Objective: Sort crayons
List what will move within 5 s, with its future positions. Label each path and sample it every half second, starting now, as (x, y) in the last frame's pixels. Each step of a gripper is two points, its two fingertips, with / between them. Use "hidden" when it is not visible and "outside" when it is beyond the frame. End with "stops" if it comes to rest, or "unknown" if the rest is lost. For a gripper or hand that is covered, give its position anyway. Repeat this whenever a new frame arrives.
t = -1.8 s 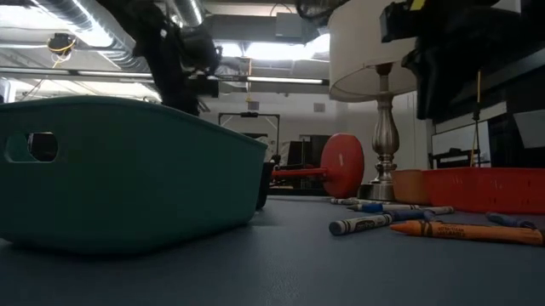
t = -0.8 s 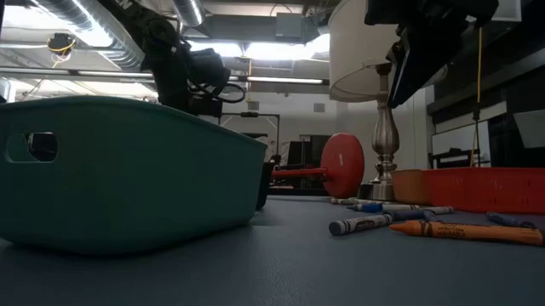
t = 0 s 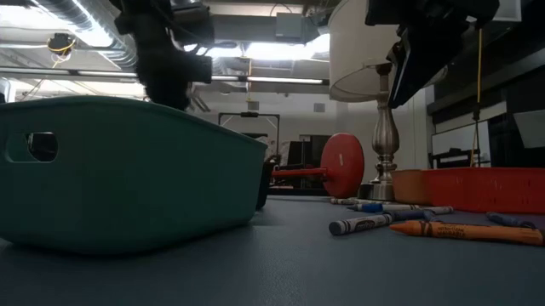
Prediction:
robot's left gripper: (182, 137)/(181, 133) (146, 145)/(139, 141) (117, 196)/(107, 195) (109, 207)/(102, 207) (114, 206)/(114, 206) (155, 179)/(154, 179) (220, 126)/(220, 126) (270, 102)/(270, 102) (244, 158)/(244, 158) (242, 161)/(241, 161) (250, 155)/(242, 159)
robot's right gripper: (395, 96)/(390, 100) (395, 96)/(390, 100) (395, 96)/(390, 100) (395, 96)/(390, 100) (395, 96)/(390, 100) (395, 96)/(390, 100) (395, 96)/(390, 100) (387, 93)/(383, 97) stops

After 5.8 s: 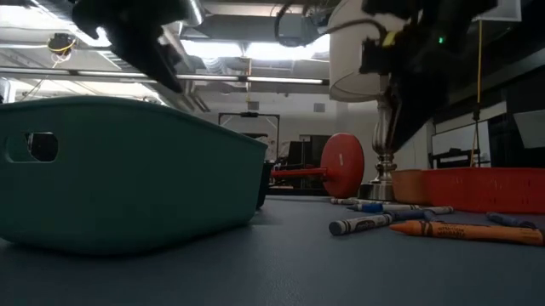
gray crayon: (383, 207) (383, 207) (383, 207) (383, 207) (383, 207) (377, 194) (369, 177) (380, 97) (451, 104) hidden hidden
robot's left gripper: (180, 91)/(174, 86) (163, 91)/(157, 85) (163, 91)/(157, 85) (163, 91)/(157, 85) (163, 92)/(156, 86) (124, 117)/(119, 114) (102, 161)/(96, 161) (154, 145)/(150, 143) (169, 131)/(165, 126) (169, 131)/(164, 126) (165, 142)/(154, 143)
robot's right gripper: (389, 141)/(386, 142) (383, 174)/(378, 175) (401, 197)/(395, 196) (401, 206)/(398, 205) (404, 215)/(400, 213) (401, 213)/(401, 213) (385, 169)/(384, 169) (417, 91)/(415, 93) outside outside outside

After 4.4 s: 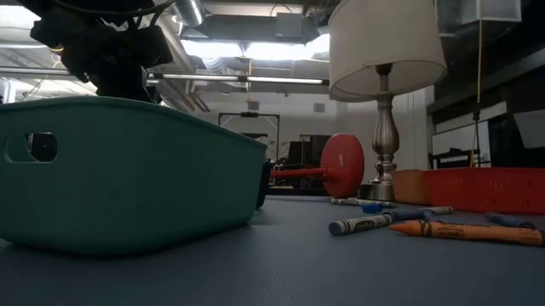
robot's left gripper: (169, 131)/(165, 126) (166, 133)/(155, 132) (163, 186)/(153, 189) (165, 203)/(154, 205) (157, 208)/(151, 208) (154, 202)/(153, 202) (146, 194)/(145, 193) (154, 153)/(153, 152) (219, 105)/(219, 105) (231, 135)/(230, 136) (235, 139)/(231, 143)
robot's right gripper: outside outside outside outside outside outside outside (538, 93)/(514, 99) (459, 95)/(443, 100) (433, 86)/(417, 91) (433, 86)/(417, 91)

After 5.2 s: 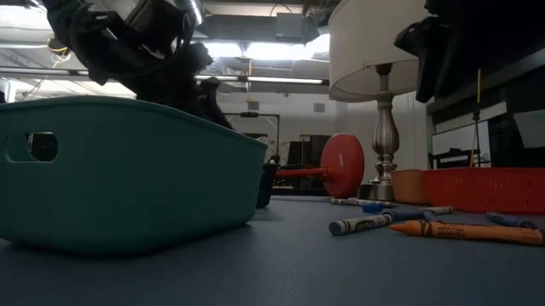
gray crayon: (433, 211) (433, 211) (433, 211) (433, 211) (433, 211) (433, 211) (426, 186) (416, 145) (405, 104) (477, 57) hidden
robot's left gripper: (236, 132)/(232, 137) (243, 102)/(240, 101) (215, 83)/(212, 79) (170, 122)/(167, 118) (148, 137)/(144, 132) (104, 160)/(100, 157) (90, 155)/(82, 150) (43, 168)/(29, 163) (46, 192)/(31, 190) (54, 188)/(40, 186) (54, 188)/(40, 186)
robot's right gripper: (435, 89)/(419, 94) (433, 136)/(419, 134) (419, 166)/(406, 165) (432, 200)/(417, 196) (437, 208)/(422, 204) (438, 208)/(425, 205) (432, 207)/(431, 207) (414, 186)/(413, 186) (395, 107)/(394, 108) (504, 58)/(502, 59) outside

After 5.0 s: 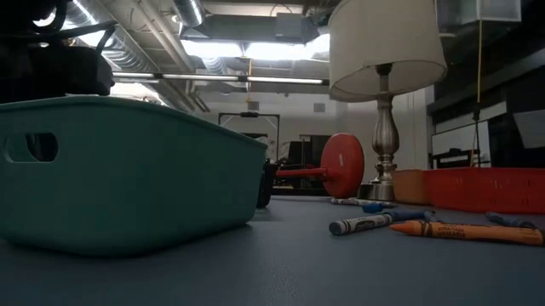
robot's left gripper: (54, 188)/(40, 186) (59, 184)/(46, 181) (37, 206)/(20, 206) (41, 217)/(25, 220) (42, 218)/(36, 219) (44, 206)/(43, 206) (100, 180)/(99, 180) (205, 121)/(205, 120) (222, 116)/(222, 115) (221, 121)/(225, 115) (221, 122)/(225, 116)
robot's right gripper: outside outside outside outside outside outside (531, 75)/(509, 78) (429, 95)/(420, 94) (382, 114)/(376, 112) (360, 124)/(359, 122) (330, 122)/(333, 123)

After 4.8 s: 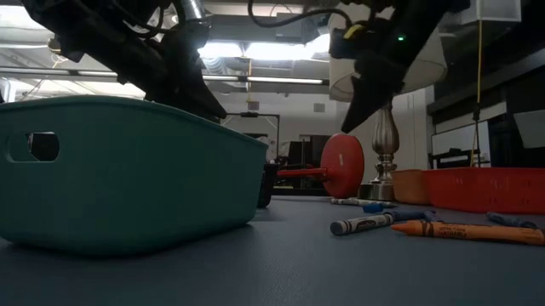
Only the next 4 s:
robot's left gripper: (221, 121)/(225, 115) (221, 122)/(225, 116) (220, 122)/(224, 116) (220, 122)/(224, 117) (220, 122)/(224, 117) (219, 124)/(223, 119) (218, 125)/(222, 119) (219, 112)/(223, 106) (197, 75)/(198, 67)
robot's right gripper: (341, 124)/(343, 124) (328, 123)/(332, 125) (319, 161)/(323, 160) (325, 187)/(329, 184) (326, 190)/(330, 188) (333, 199)/(337, 197) (332, 200)/(336, 198) stops

